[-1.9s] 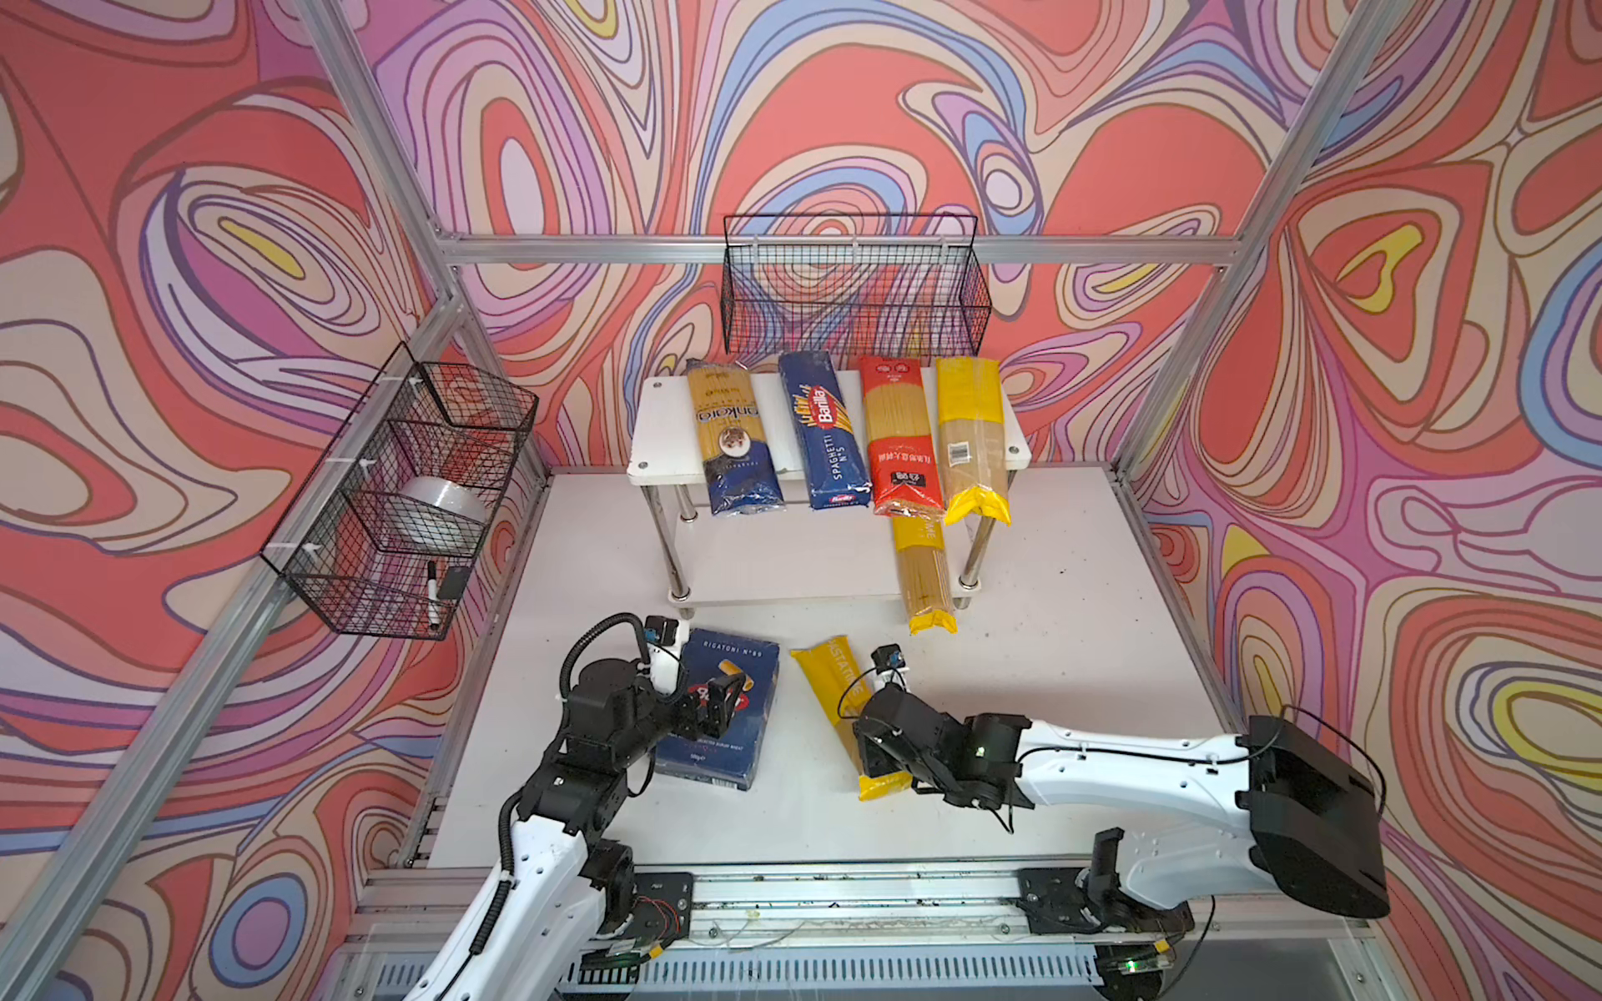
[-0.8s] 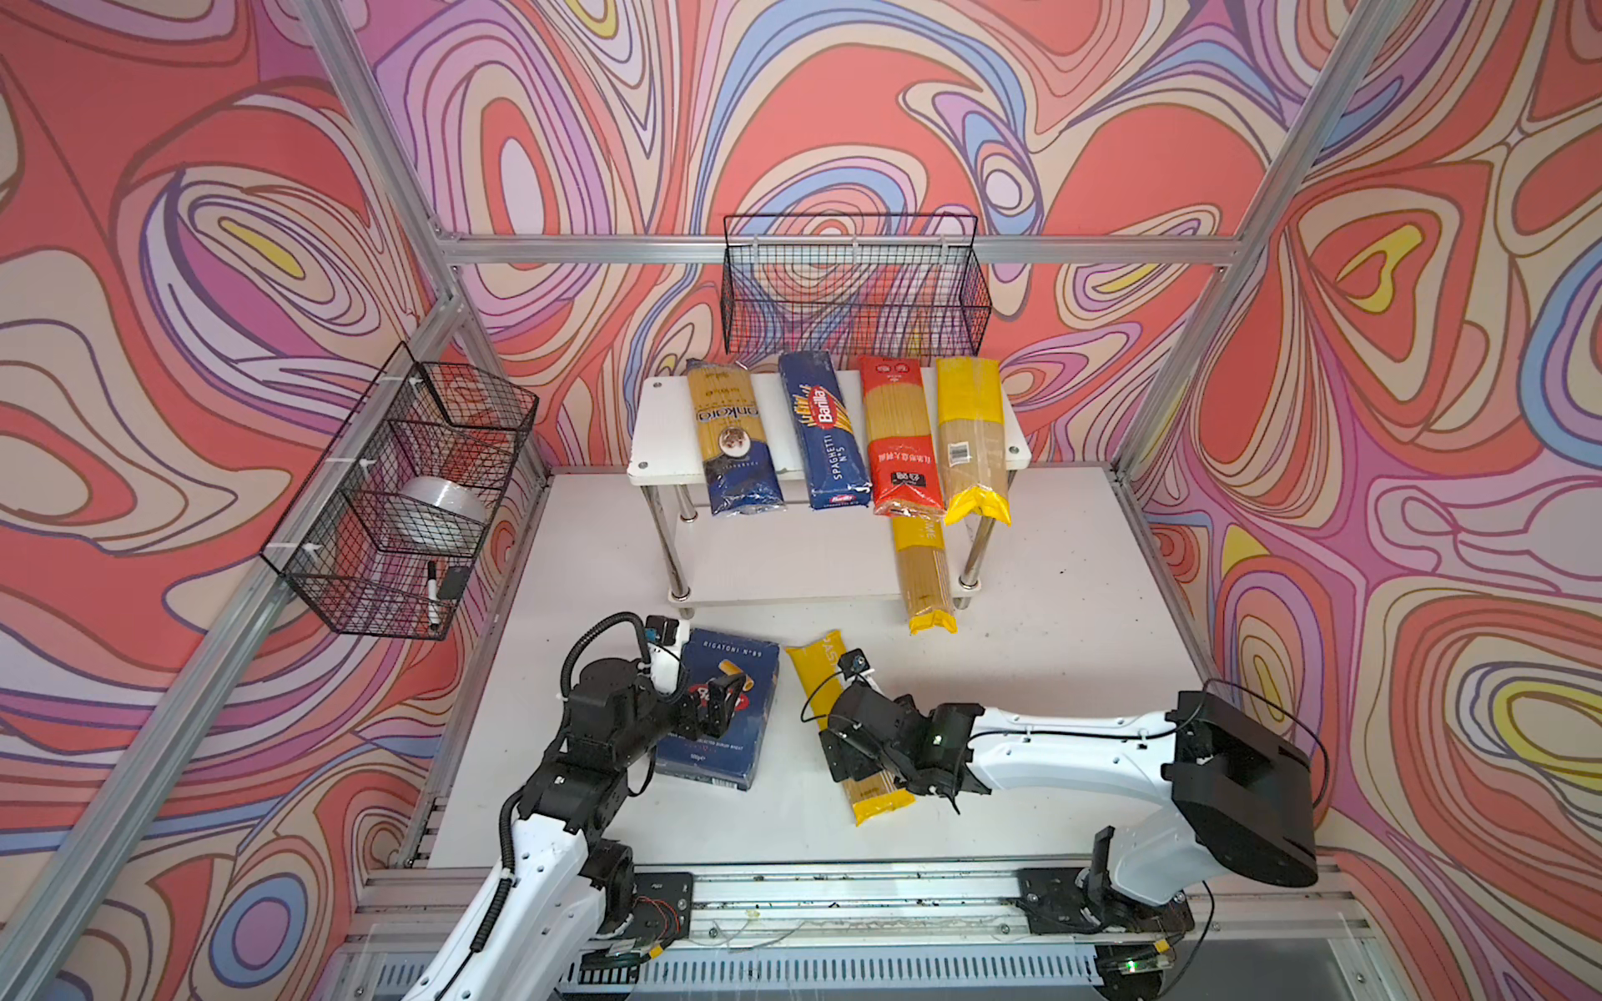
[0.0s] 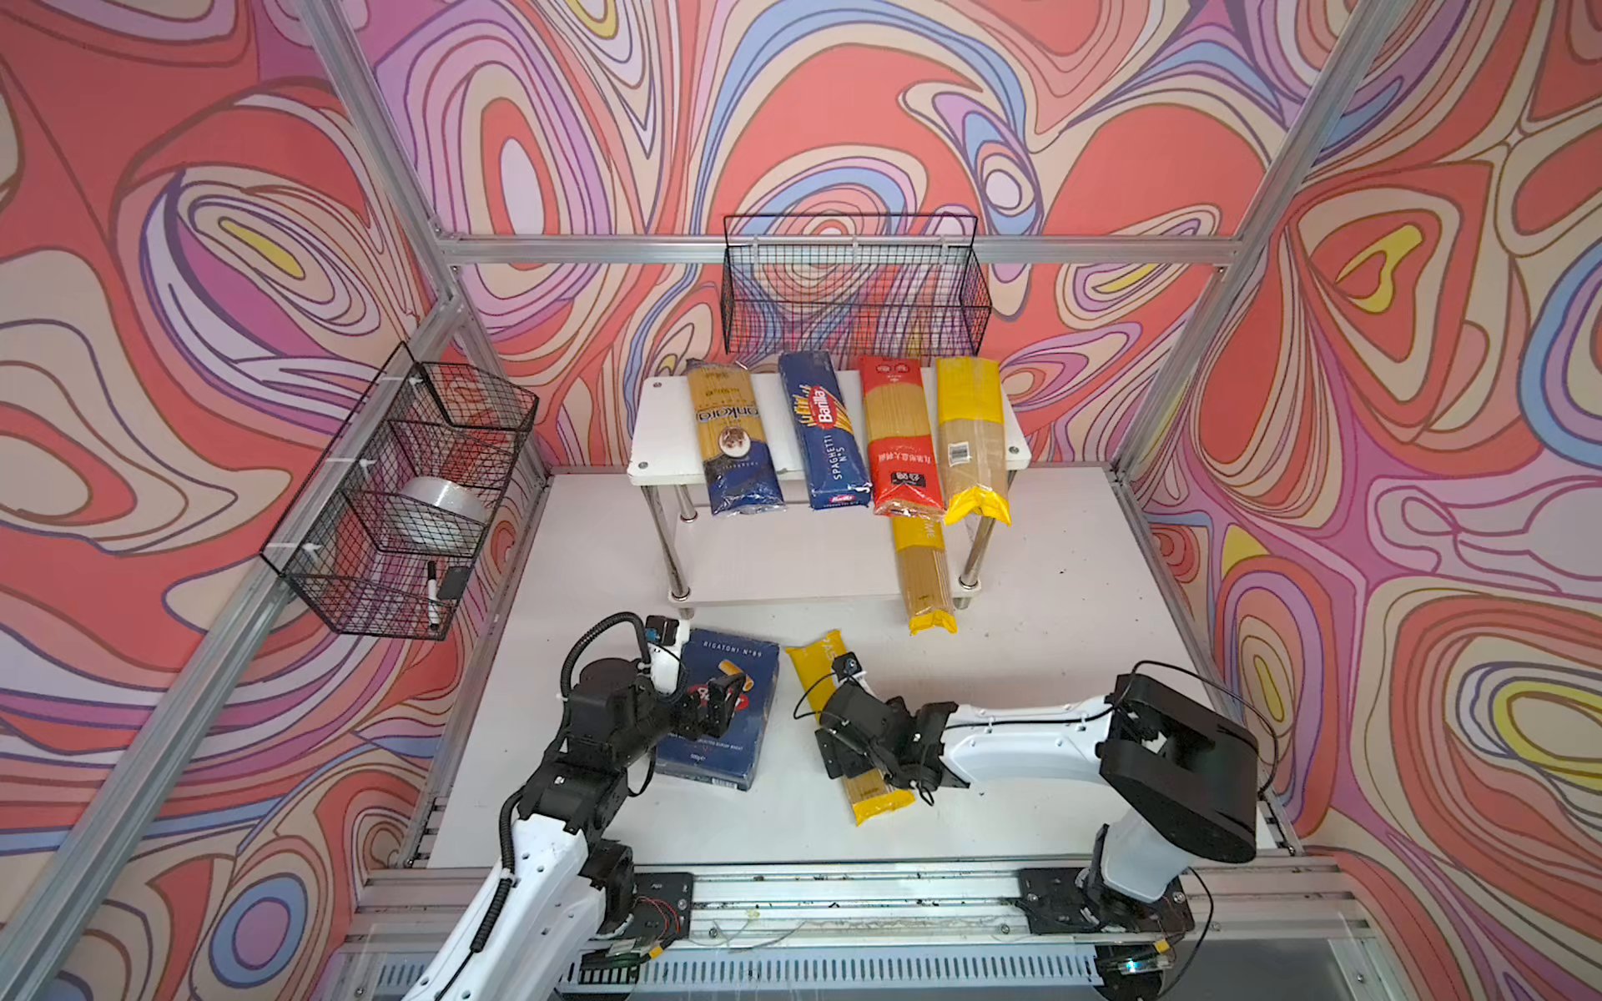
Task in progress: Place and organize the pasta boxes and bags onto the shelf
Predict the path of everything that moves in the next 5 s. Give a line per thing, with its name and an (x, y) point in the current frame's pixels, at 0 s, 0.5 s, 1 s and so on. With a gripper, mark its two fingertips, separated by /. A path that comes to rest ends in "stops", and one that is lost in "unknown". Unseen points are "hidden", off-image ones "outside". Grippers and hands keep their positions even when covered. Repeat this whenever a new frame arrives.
yellow spaghetti bag: (846, 726) (844, 718) (851, 723) (859, 728) (859, 698) (879, 646) (880, 609) (877, 588) (876, 584) (876, 573) (873, 563)
robot's right gripper: (824, 742)/(875, 719) (822, 729)/(861, 713) (831, 724)/(853, 717) (845, 732)/(864, 727) (846, 699)/(863, 694) (868, 648)/(884, 646) (867, 615)/(882, 615) (861, 591)/(876, 590) (865, 588)/(879, 588) (869, 584)/(884, 584) (861, 564)/(875, 565)

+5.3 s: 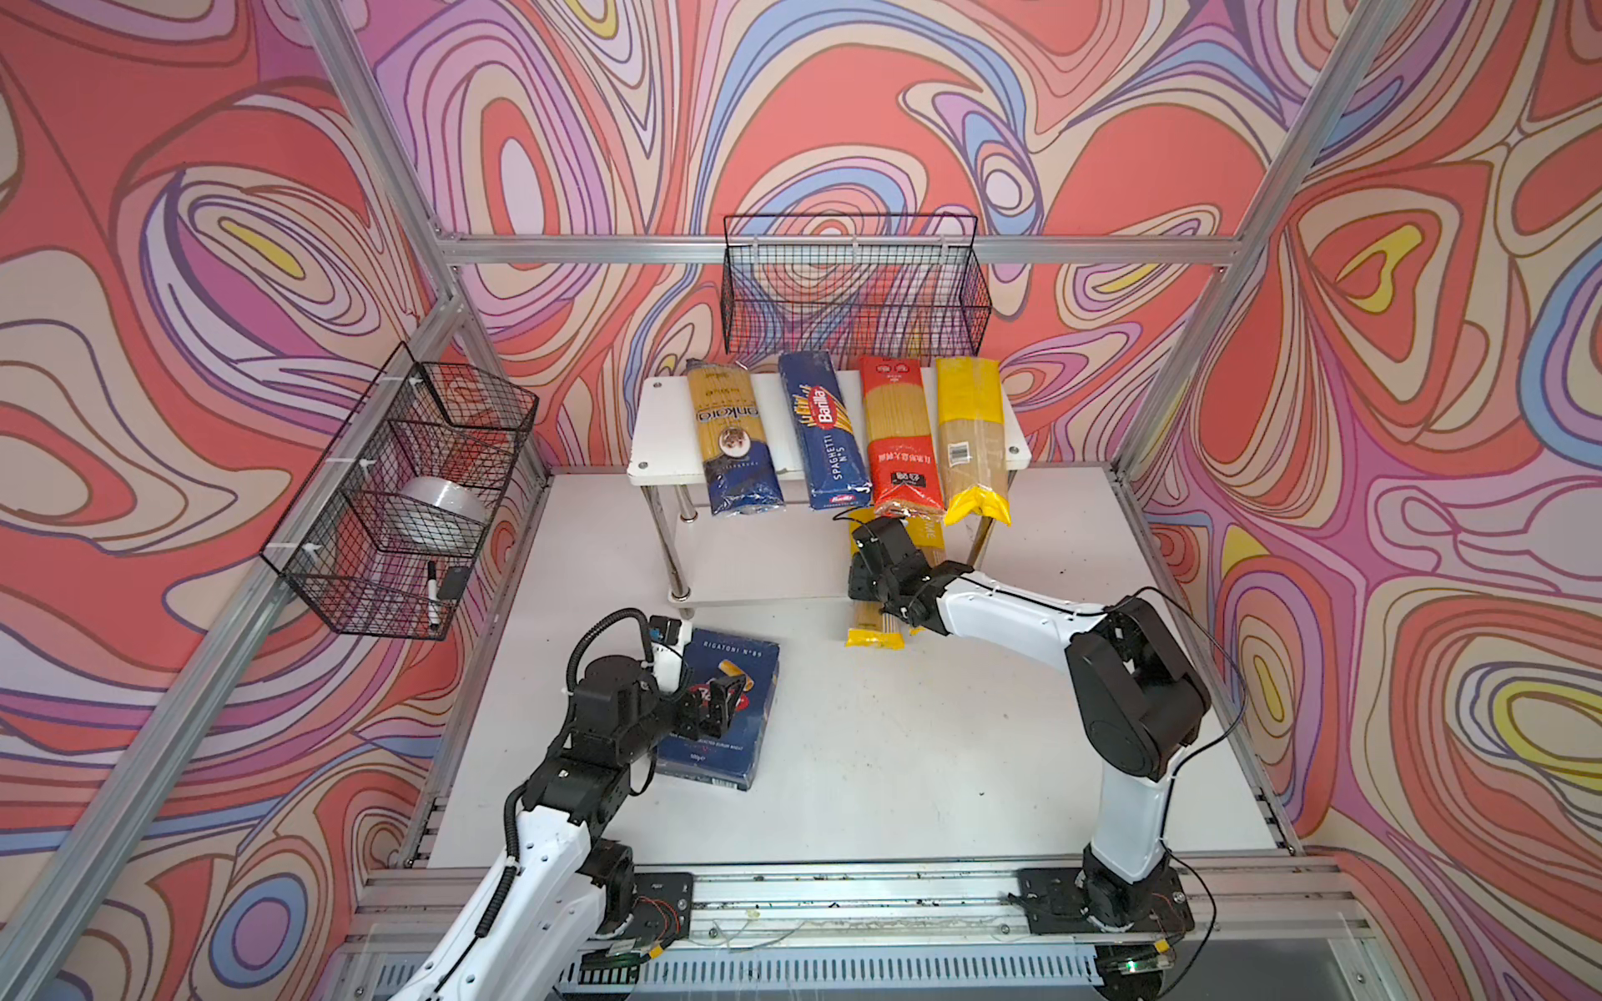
robot's left gripper: (688, 663)/(743, 679) (688, 663)/(743, 679) (687, 660)/(742, 677) (687, 660)/(742, 677) (686, 659)/(741, 676) (686, 659)/(741, 676) (686, 660)/(741, 677) (686, 660)/(741, 676) (682, 662)/(738, 675) (655, 690)/(713, 676) (654, 715)/(711, 693)
robot's right gripper: (857, 566)/(882, 568) (858, 568)/(899, 573) (864, 627)/(904, 633) (856, 638)/(895, 641) (840, 651)/(878, 653) (828, 654)/(866, 656) (824, 639)/(861, 642) (817, 637)/(854, 641) (804, 641)/(842, 641) (785, 648)/(827, 643) (781, 678)/(822, 665)

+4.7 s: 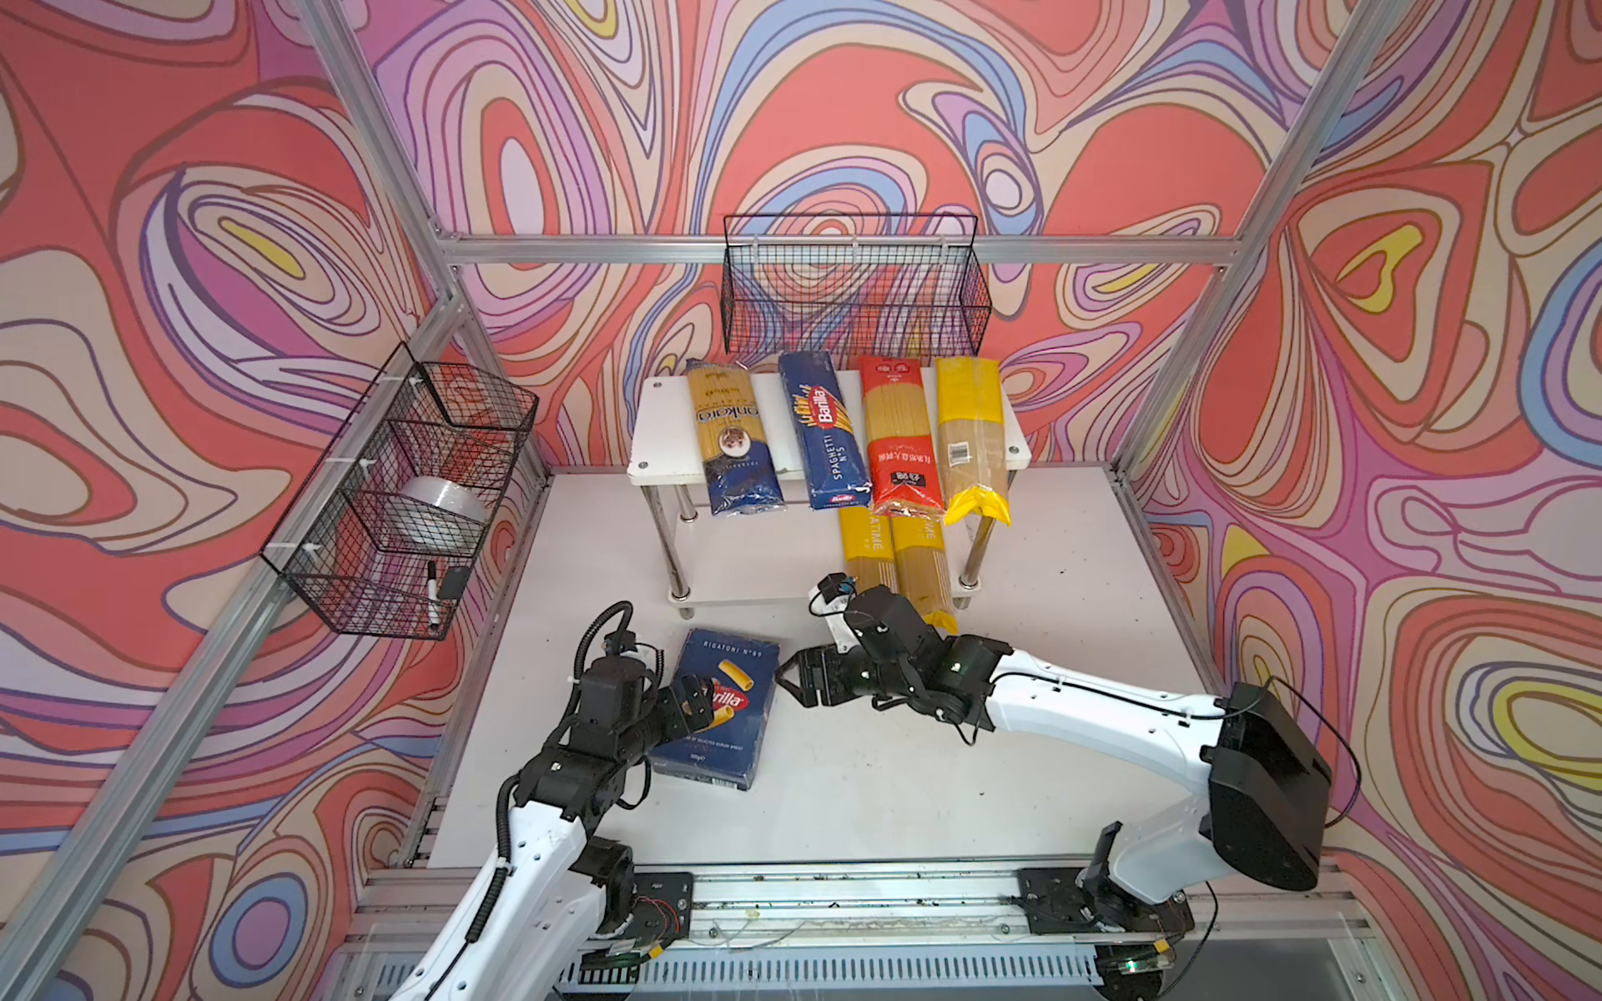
blue Barilla pasta box: (718, 706) (718, 706) (736, 706) (758, 701) (763, 699) (765, 700) (767, 702) stops
robot's left gripper: (653, 705)/(710, 684) (662, 723)/(718, 702) (682, 725)/(733, 708) (720, 745)/(768, 742) (747, 764)/(802, 782) (747, 760)/(805, 780) (684, 694)/(751, 696) (688, 652)/(746, 651) (698, 652)/(753, 654) (709, 669)/(761, 669) (705, 683)/(755, 682)
robot's right gripper: (777, 675)/(818, 663) (779, 681)/(820, 667) (770, 688)/(812, 675) (757, 683)/(799, 669) (753, 677)/(793, 664) (750, 673)/(791, 661) (798, 660)/(844, 650) (810, 778)/(856, 760) (810, 768)/(855, 754) (799, 749)/(846, 739) (791, 737)/(838, 730)

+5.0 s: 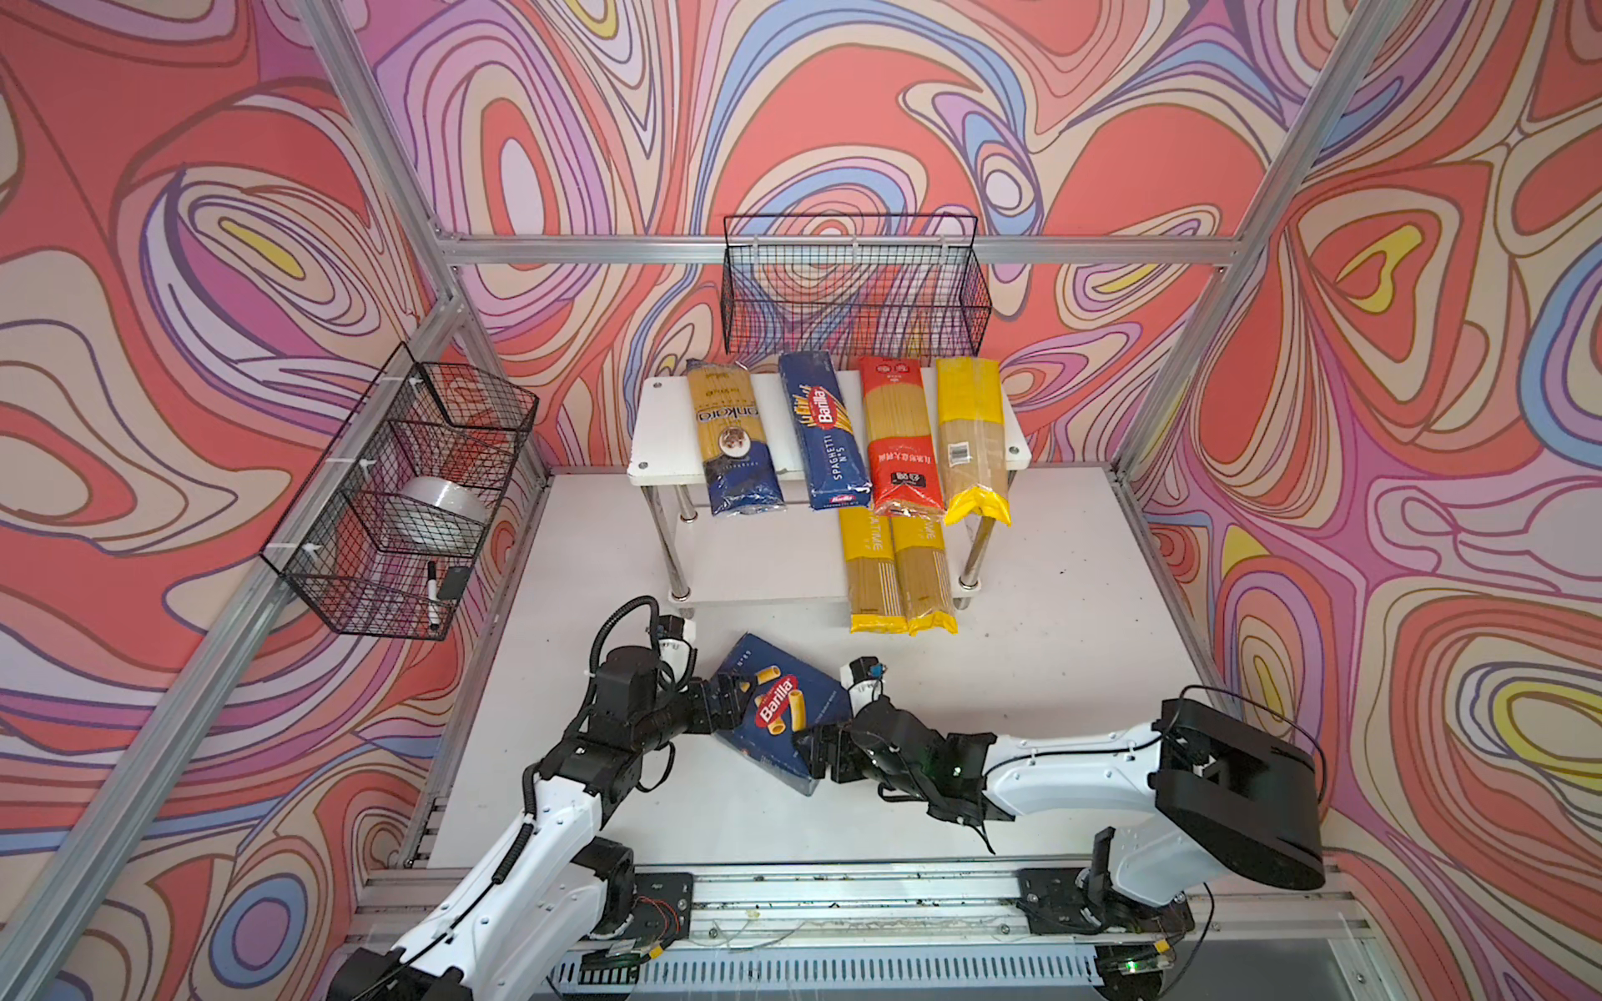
blue Barilla pasta box: (778, 708) (766, 698) (766, 701) (766, 701) (766, 698) (764, 694) (761, 676) (761, 660) (761, 646) (761, 625) (761, 608)
robot's left gripper: (705, 683)/(755, 682) (698, 694)/(748, 688) (696, 710)/(746, 702) (699, 713)/(749, 706) (703, 711)/(752, 708) (705, 701)/(751, 700) (705, 685)/(752, 682) (704, 668)/(752, 666) (707, 653)/(756, 650) (704, 630)/(755, 624) (706, 613)/(757, 610)
robot's right gripper: (793, 737)/(840, 731) (776, 712)/(826, 705) (792, 727)/(837, 723) (782, 727)/(827, 721) (779, 722)/(826, 715) (777, 718)/(826, 706) (775, 696)/(826, 682) (773, 683)/(825, 667) (773, 653)/(826, 639) (768, 636)/(822, 622) (769, 621)/(823, 609)

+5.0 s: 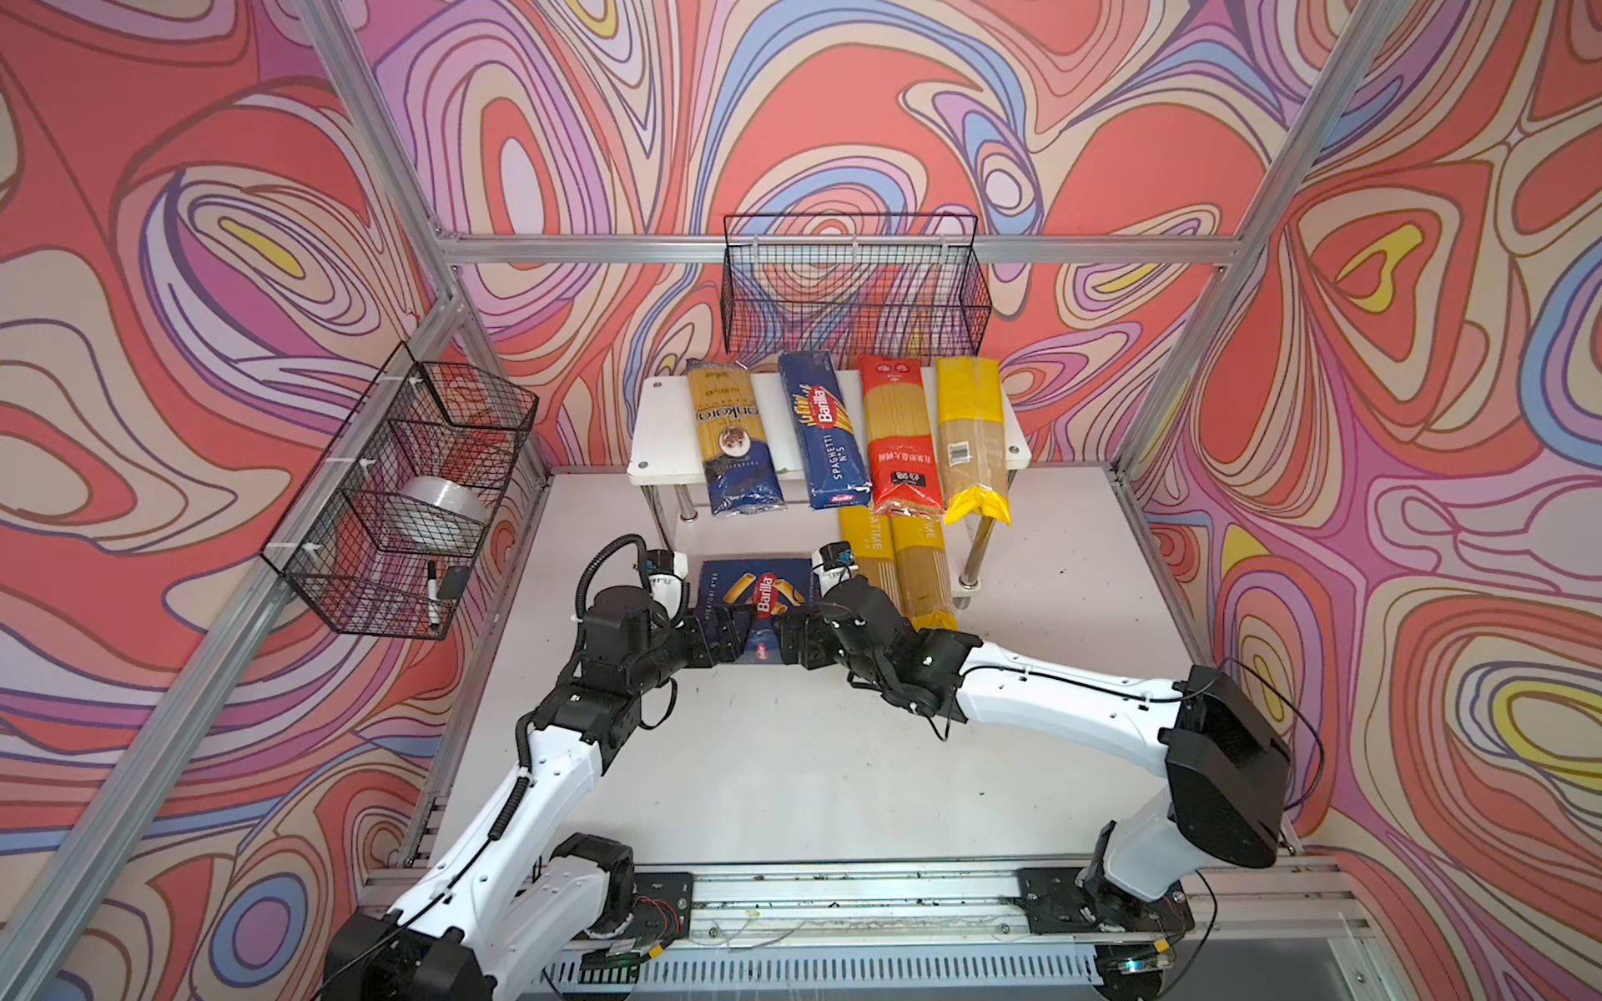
blue Barilla pasta box: (761, 608) (768, 593) (768, 588) (765, 582) (764, 572) (764, 562) (764, 568) (764, 566) (764, 566) (764, 566) (764, 551)
robot's left gripper: (706, 613)/(757, 610) (716, 592)/(766, 590) (716, 586)/(767, 584) (714, 577)/(765, 575) (716, 573)/(767, 570) (710, 563)/(764, 557) (695, 564)/(754, 561) (669, 625)/(729, 618) (649, 675)/(711, 666) (632, 668)/(696, 659) (609, 670)/(677, 660)
robot's right gripper: (769, 621)/(823, 609) (773, 584)/(825, 578) (772, 575)/(825, 569) (772, 572)/(824, 564) (769, 592)/(821, 582) (768, 571)/(820, 565) (784, 563)/(837, 558) (791, 615)/(832, 605) (753, 635)/(785, 627) (726, 619)/(753, 614) (712, 597)/(739, 592)

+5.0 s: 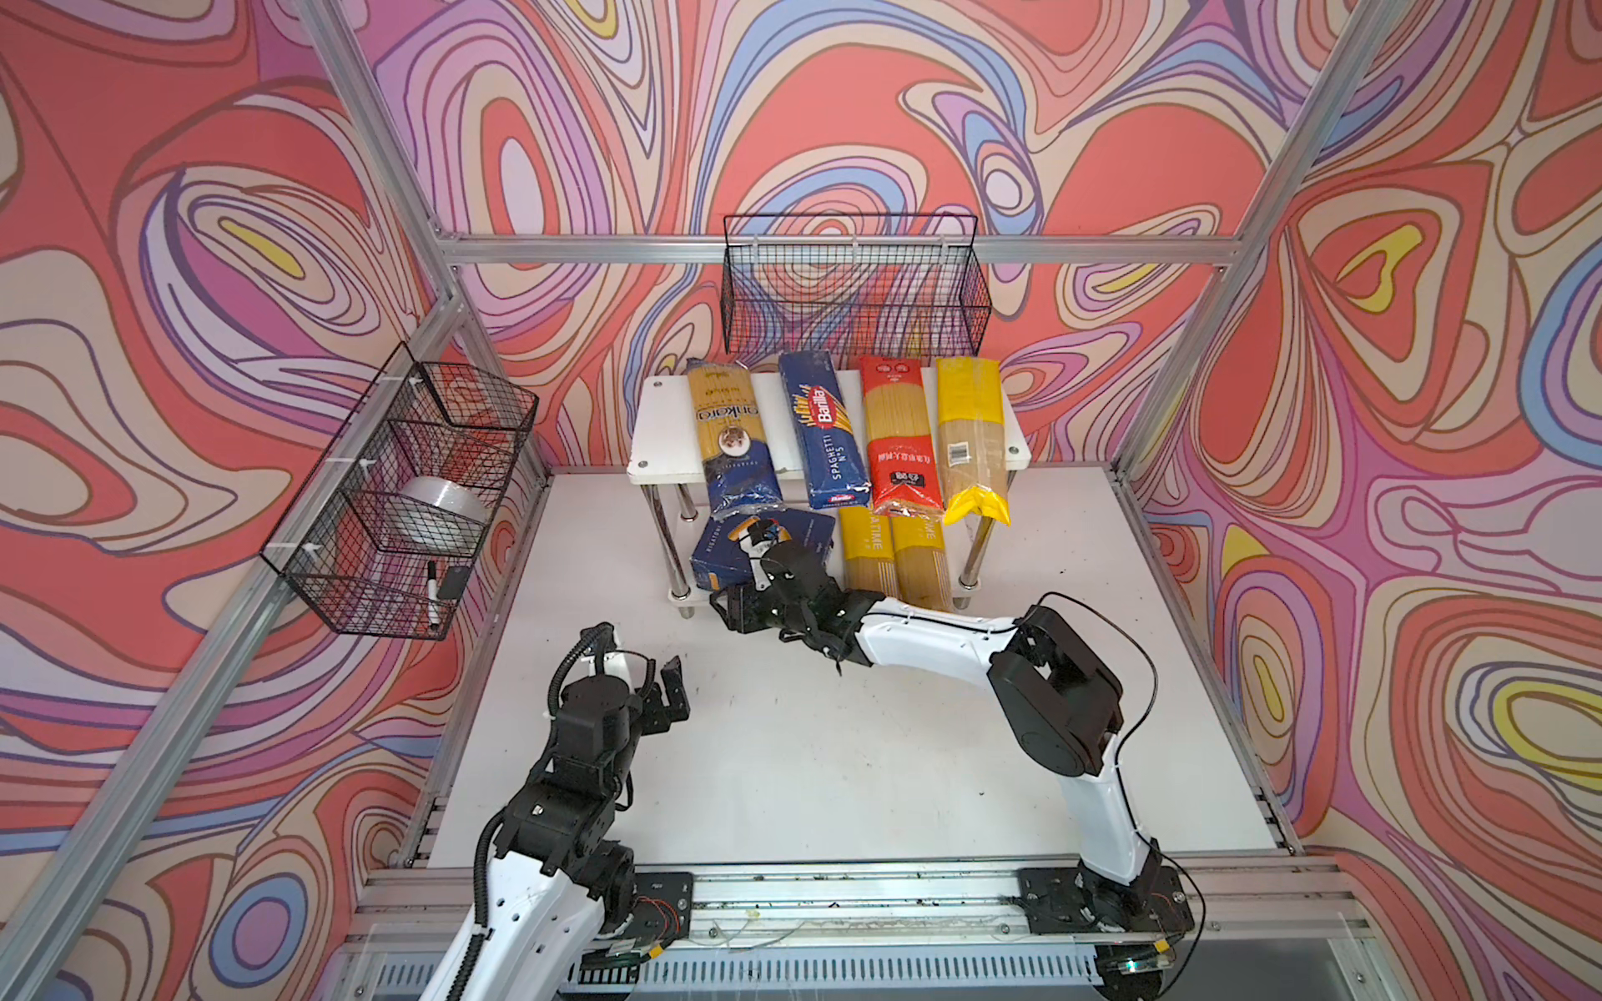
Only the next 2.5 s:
robot's left gripper: (609, 670)/(677, 660) (610, 674)/(678, 664) (606, 659)/(675, 653) (594, 648)/(658, 637) (616, 614)/(678, 610) (604, 611)/(667, 606)
robot's right gripper: (712, 597)/(739, 592) (744, 621)/(777, 612) (851, 630)/(907, 618) (1017, 603)/(1079, 614) (1023, 586)/(1083, 594) (1013, 580)/(1072, 586)

